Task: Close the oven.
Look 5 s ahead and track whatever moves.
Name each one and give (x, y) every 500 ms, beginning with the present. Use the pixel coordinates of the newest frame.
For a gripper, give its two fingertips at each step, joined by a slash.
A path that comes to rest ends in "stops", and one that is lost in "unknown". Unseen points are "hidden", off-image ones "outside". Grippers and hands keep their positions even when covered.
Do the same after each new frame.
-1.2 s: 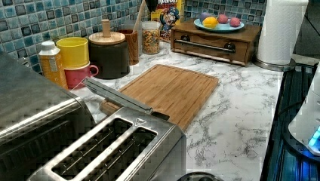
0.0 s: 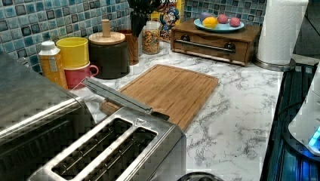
black robot gripper: (134, 37)/(138, 34) (134, 51)/(137, 49) (133, 66)/(136, 64) (134, 82)/(137, 80) (135, 99)/(138, 96) (129, 98)/(132, 96) (121, 100)/(124, 98) (118, 101)/(121, 99) (118, 102)/(121, 100) (118, 101)/(121, 98) (114, 95)/(117, 93)

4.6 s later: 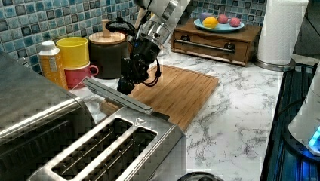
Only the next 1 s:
glass oven door with metal handle: (102, 106) (99, 103) (97, 101)
black robot gripper: (118, 100)/(121, 98) (113, 94)/(116, 92) (109, 87)/(112, 86)

